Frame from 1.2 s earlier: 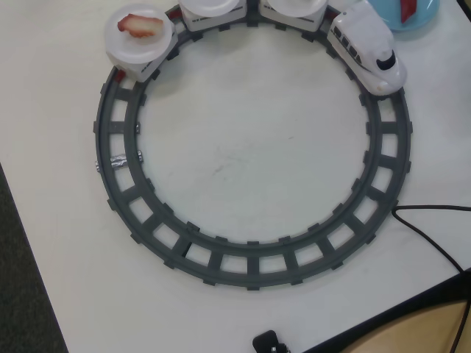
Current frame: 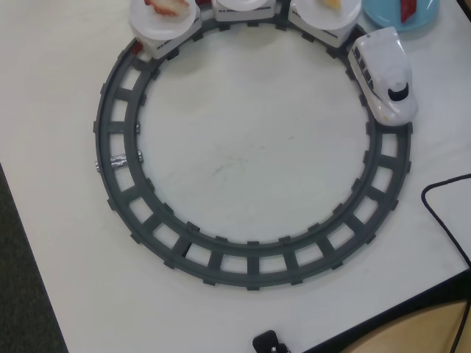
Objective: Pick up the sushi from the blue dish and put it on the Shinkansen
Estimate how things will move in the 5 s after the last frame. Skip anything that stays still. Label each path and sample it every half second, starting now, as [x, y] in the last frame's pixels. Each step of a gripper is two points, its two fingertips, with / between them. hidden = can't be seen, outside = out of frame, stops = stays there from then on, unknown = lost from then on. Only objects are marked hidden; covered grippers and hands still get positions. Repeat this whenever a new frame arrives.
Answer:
red tuna sushi: [408, 4] [408, 4] [408, 4] [408, 4] [417, 3] hidden [465, 19] [464, 20] [449, 27] [413, 37] [383, 42]
white toy Shinkansen train with plates: [282, 24] [294, 26] [304, 31] [315, 36] [324, 43] [332, 51] [340, 60] [346, 70] [353, 81] [357, 92] [361, 103]
yellow sushi: [328, 0] [339, 4] [351, 11] [362, 19] [372, 29] [380, 41] [388, 53] [395, 66] [400, 80] [403, 95] [406, 109]
red and white octopus sushi: [166, 5] [175, 1] hidden hidden hidden hidden hidden hidden hidden [299, 0] [305, 0]
white robot gripper: outside outside outside [398, 5]/[418, 7] [409, 2]/[425, 4] outside [456, 18]/[470, 21] [455, 19]/[470, 23] [440, 26]/[456, 29] [405, 36]/[422, 38] [375, 42]/[392, 42]

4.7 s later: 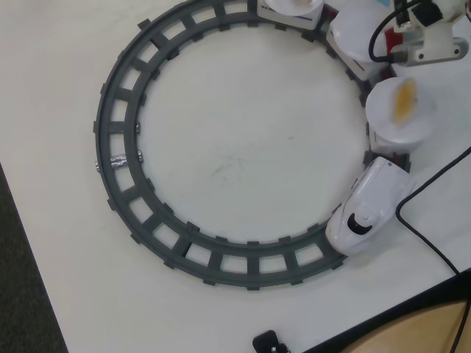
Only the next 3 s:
red tuna sushi: [394, 41] [375, 42] [384, 53] [392, 65] [397, 78] [401, 92] [403, 103]
white toy Shinkansen train with plates: [359, 97] [362, 107] [365, 118] [366, 129] [366, 140] [365, 151] [364, 159]
yellow sushi: [405, 101] [406, 115] [406, 130] [404, 144] [401, 158] [395, 173] [390, 183]
red and white octopus sushi: [299, 0] [311, 0] [322, 1] [334, 4] [346, 11] [359, 19] [367, 26]
white robot gripper: [386, 41]/[403, 42] [366, 43]/[383, 42] [374, 54]/[396, 53] [395, 58]/[418, 58] [412, 57]/[436, 59] outside outside

